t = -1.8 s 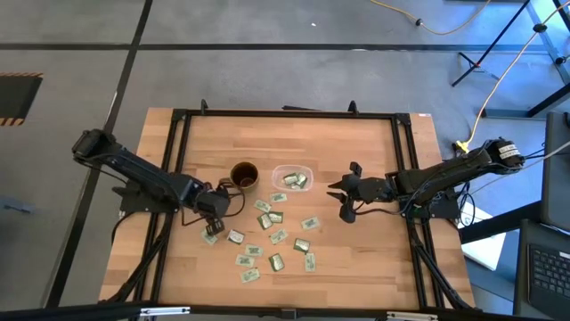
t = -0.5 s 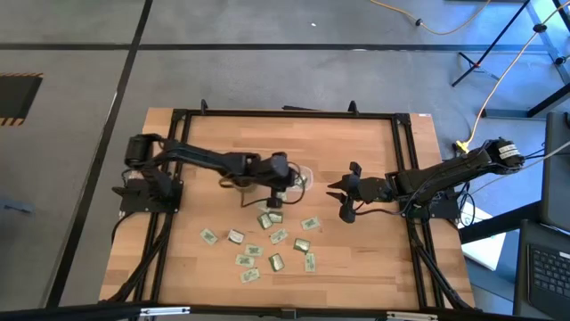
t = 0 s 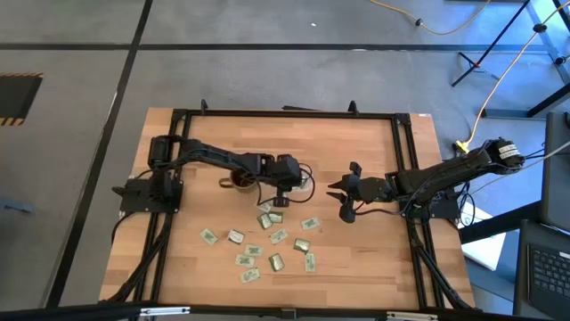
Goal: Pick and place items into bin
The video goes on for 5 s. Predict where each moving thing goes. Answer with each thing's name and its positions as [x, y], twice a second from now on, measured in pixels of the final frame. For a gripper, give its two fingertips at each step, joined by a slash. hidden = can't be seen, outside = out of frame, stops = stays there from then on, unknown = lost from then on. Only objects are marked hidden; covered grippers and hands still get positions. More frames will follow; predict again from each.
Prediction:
robot's left gripper: [295, 184]/[295, 185] [294, 179]/[294, 182] [280, 206]/[278, 209] [271, 209]/[270, 213] [268, 208]/[266, 212] [266, 210]/[265, 212] [265, 210]/[265, 210] [280, 197]/[280, 197] [291, 183]/[291, 183] stops

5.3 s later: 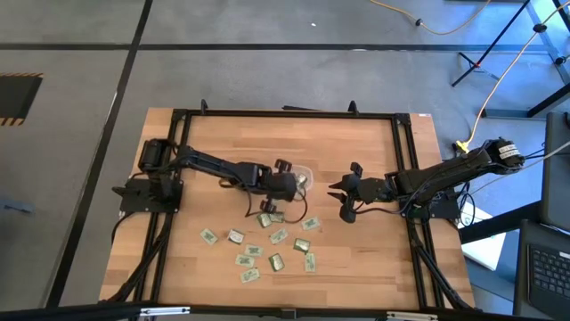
robot's left gripper: [287, 188]/[285, 190] [284, 202]/[280, 205] [284, 202]/[279, 205] [283, 199]/[278, 202] [281, 196]/[279, 199] [280, 200]/[278, 202] [285, 214]/[282, 216] [286, 218]/[283, 220] [287, 219]/[284, 221] stops
robot's right gripper: [328, 194]/[329, 188] [328, 194]/[329, 188] [328, 194]/[329, 188] [328, 194]/[329, 188] [328, 194]/[329, 188] [328, 194]/[329, 188] [328, 194]/[329, 188] [328, 194]/[329, 188] [320, 204]/[320, 198] [307, 211]/[308, 205] [296, 219]/[296, 213]

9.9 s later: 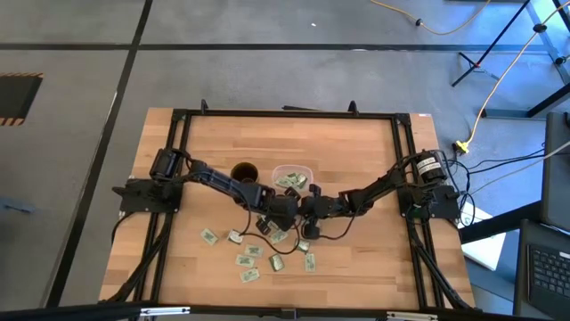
pale green toy banknote: hidden hidden [289, 214] [287, 208] [288, 200] [290, 193] [292, 185] stops
robot's left gripper: [289, 215]/[289, 215] [290, 211]/[288, 214] [287, 208]/[283, 213] [277, 202]/[274, 207] [268, 194]/[267, 200] [257, 188]/[256, 194] [257, 182]/[256, 188] stops
robot's right gripper: [295, 214]/[295, 214] [295, 213]/[295, 213] [295, 213]/[295, 213] [294, 211]/[294, 211] [300, 184]/[300, 184] [302, 179]/[302, 179] [301, 181]/[302, 179] [307, 217]/[306, 211] [315, 225]/[315, 219] stops

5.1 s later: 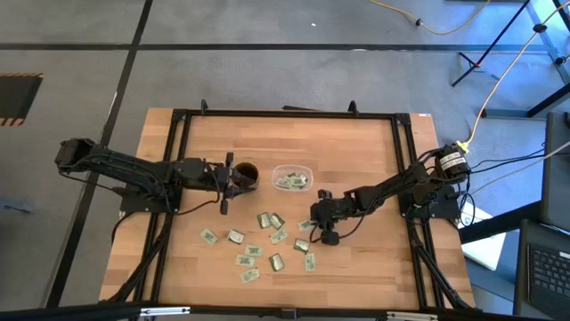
pale green toy banknote: [307, 225] [308, 224] [307, 222] [294, 188] stops
dark-edged toy banknote: [302, 245] [302, 245] [302, 245] [302, 245] [302, 245] [302, 245] [302, 245] [302, 245] [301, 243] [300, 234] [289, 195]
robot's right gripper: [314, 226]/[314, 222] [316, 224]/[315, 222] [311, 221]/[311, 221] [295, 190]/[295, 190] [297, 186]/[298, 185] [297, 184]/[298, 178] [305, 228]/[303, 221] [305, 246]/[304, 239] [306, 244]/[306, 241] [301, 238]/[301, 237] [291, 191]/[291, 190]

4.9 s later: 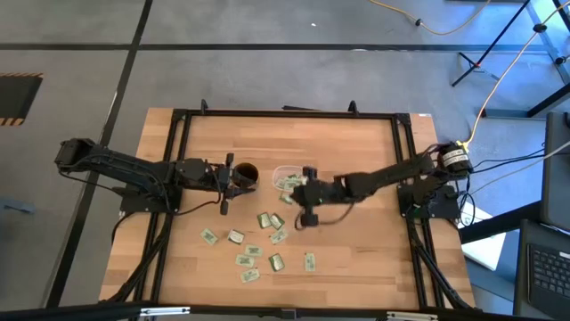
dark-edged toy banknote: [288, 198] [294, 182] stops
pale green toy banknote: [310, 262] [310, 262] [310, 262] [310, 262] [310, 262] [310, 262] [310, 262] [309, 262] [308, 259] [304, 245] [300, 231]
robot's right gripper: [290, 199]/[290, 199] [299, 180]/[299, 179] [301, 181]/[301, 180] [300, 183]/[302, 178] [295, 206]/[295, 199] [308, 252]/[306, 245] [306, 258]/[304, 251] [309, 256]/[309, 254] [308, 250]/[308, 250] [305, 216]/[305, 216] [303, 211]/[303, 211]

